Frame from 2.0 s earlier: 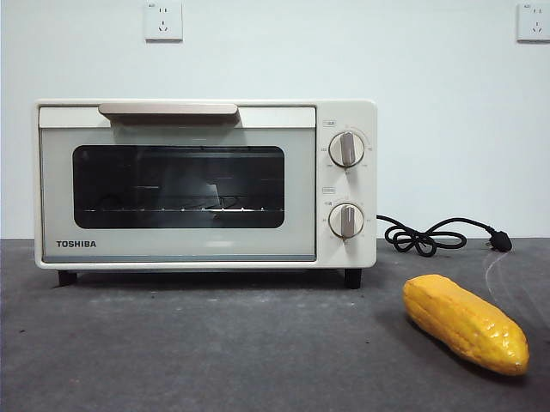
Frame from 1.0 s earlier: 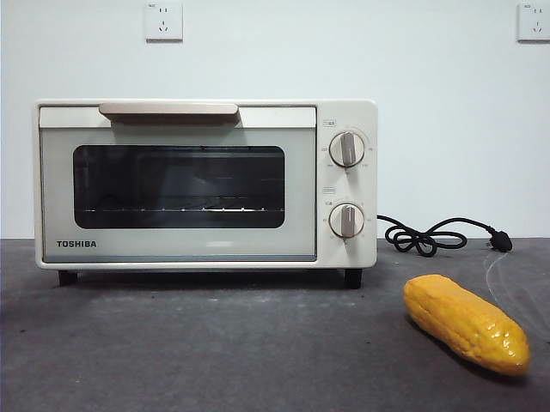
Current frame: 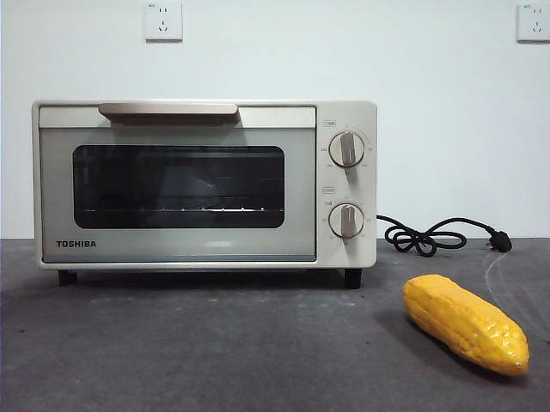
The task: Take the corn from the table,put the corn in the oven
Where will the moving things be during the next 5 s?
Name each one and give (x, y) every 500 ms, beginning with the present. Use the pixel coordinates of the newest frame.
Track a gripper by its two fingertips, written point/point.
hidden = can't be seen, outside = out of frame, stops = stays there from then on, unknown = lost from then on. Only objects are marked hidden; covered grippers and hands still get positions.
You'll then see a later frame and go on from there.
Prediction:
yellow corn cob: (466, 324) (466, 324) (466, 324) (466, 324) (466, 324) (466, 324) (466, 324) (476, 327) (484, 254) (475, 129) (490, 62)
left gripper: outside outside outside outside outside outside outside outside outside (138, 39)/(143, 35) (144, 76)/(150, 72)
right gripper: outside (462, 42)/(539, 84) (424, 121)/(501, 149) (408, 216)/(487, 229) (408, 254)/(491, 263) (411, 283)/(492, 290) (422, 308)/(495, 307) (443, 313)/(483, 305) (451, 240)/(490, 231) (442, 108)/(485, 102) (459, 37)/(505, 32)

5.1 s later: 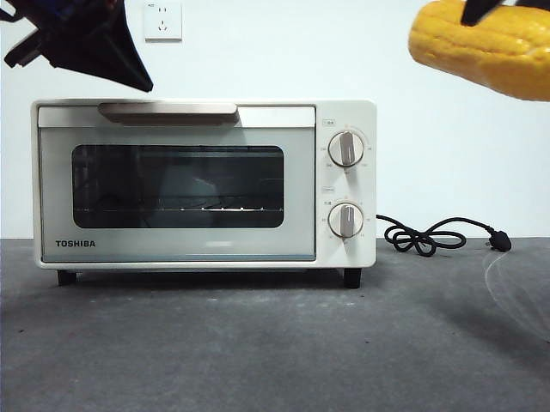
yellow corn cob: (497, 50) (502, 53) (502, 52) (497, 49) (469, 33) hidden (105, 24) (134, 143) (143, 148) (162, 171) (193, 184)
oven door with glass window: (178, 184) (178, 184) (175, 183) (167, 219) (165, 279) stops
left gripper: (147, 91)/(152, 87) (145, 105)/(150, 101) (132, 108)/(139, 105) (98, 183)/(108, 180) (119, 177)/(129, 174) outside outside outside outside outside outside
right gripper: (467, 25)/(514, 19) (477, 28)/(524, 21) (477, 28)/(523, 21) (472, 24)/(518, 18) (443, 3)/(487, 0) outside outside (122, 146)/(138, 122) (138, 159)/(153, 134) (165, 185)/(176, 157) (192, 198)/(206, 165)

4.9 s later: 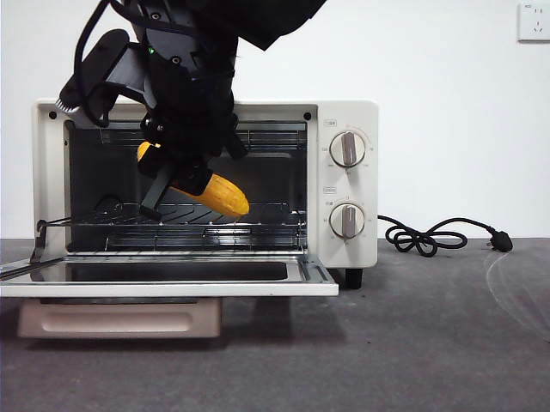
yellow corn cob: (193, 181) (193, 194) stops
right gripper: (194, 194)/(204, 167) (183, 213)/(214, 160) (179, 220)/(220, 155) (166, 222)/(212, 154) (146, 216)/(199, 142) (147, 136)/(201, 72) (155, 57)/(211, 5) outside outside outside outside

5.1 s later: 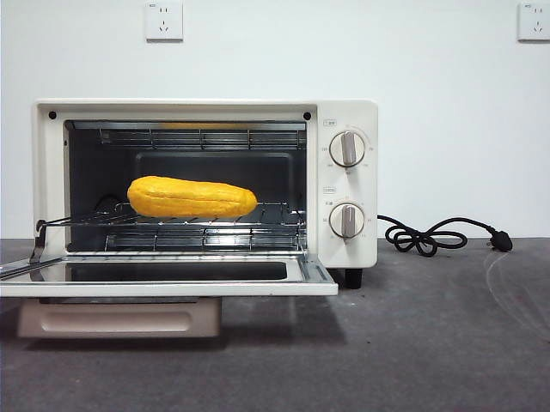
yellow corn cob: (192, 198) (193, 198) (198, 192) (207, 182) (214, 190) stops
oven door with glass window: (165, 279) (165, 279) (169, 254) (174, 184) (180, 184) stops
left gripper: outside outside outside (12, 141)/(13, 135) (20, 23)/(22, 19) outside outside outside outside outside outside

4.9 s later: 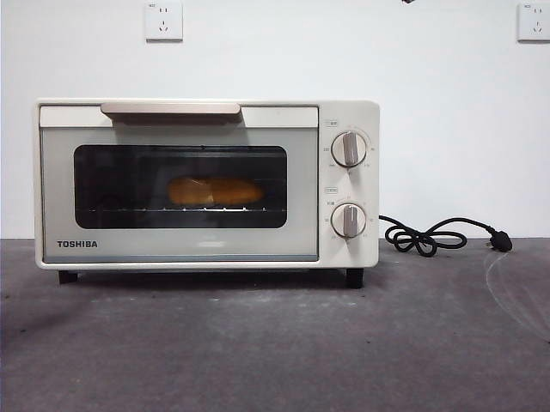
right gripper: (404, 1)/(409, 3) (406, 1)/(411, 3) (406, 1)/(411, 3) (406, 1)/(411, 3) (408, 3)/(413, 6) (429, 26)/(434, 33) outside outside outside outside outside

